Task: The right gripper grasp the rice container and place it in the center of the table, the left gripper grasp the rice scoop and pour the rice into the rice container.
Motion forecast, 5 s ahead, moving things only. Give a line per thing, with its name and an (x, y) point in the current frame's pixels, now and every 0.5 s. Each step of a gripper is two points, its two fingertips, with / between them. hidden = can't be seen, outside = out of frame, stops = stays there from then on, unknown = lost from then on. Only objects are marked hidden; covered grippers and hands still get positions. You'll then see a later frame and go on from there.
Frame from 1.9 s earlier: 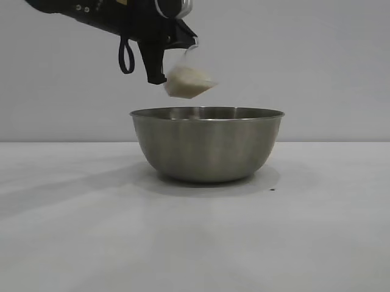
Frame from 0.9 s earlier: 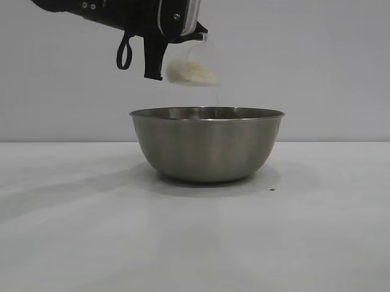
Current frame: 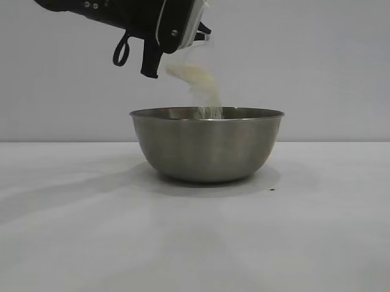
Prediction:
clear plastic measuring cup: (193, 64) (193, 60) (198, 43) (195, 45) (193, 41) (187, 39) (174, 36) (164, 41) (149, 45) (119, 41) (97, 51)
black robot gripper: (205, 38)/(210, 32) (207, 31)/(213, 25) (210, 14)/(217, 7) (208, 15)/(215, 8) (206, 10)/(212, 3) (194, 8)/(198, 2) (169, 5)/(168, 2) (160, 19)/(157, 16) (149, 29)/(146, 26) (124, 18)/(120, 17) (101, 26)/(97, 25)

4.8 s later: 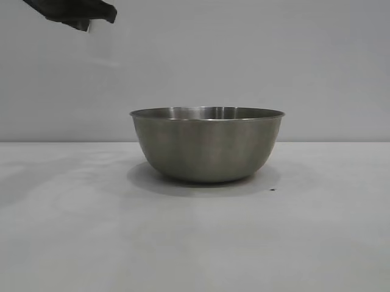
clear plastic measuring cup: (107, 41) (86, 62) (70, 82) (69, 101) (61, 148) (66, 148) (71, 148) stops
black robot gripper: (114, 16)/(110, 15) (87, 37)/(84, 36) (65, 59)/(62, 57) (58, 82)/(55, 81) (51, 130)/(48, 128) (53, 133)/(50, 132) (50, 140)/(48, 136) (45, 146)/(46, 139) outside outside outside

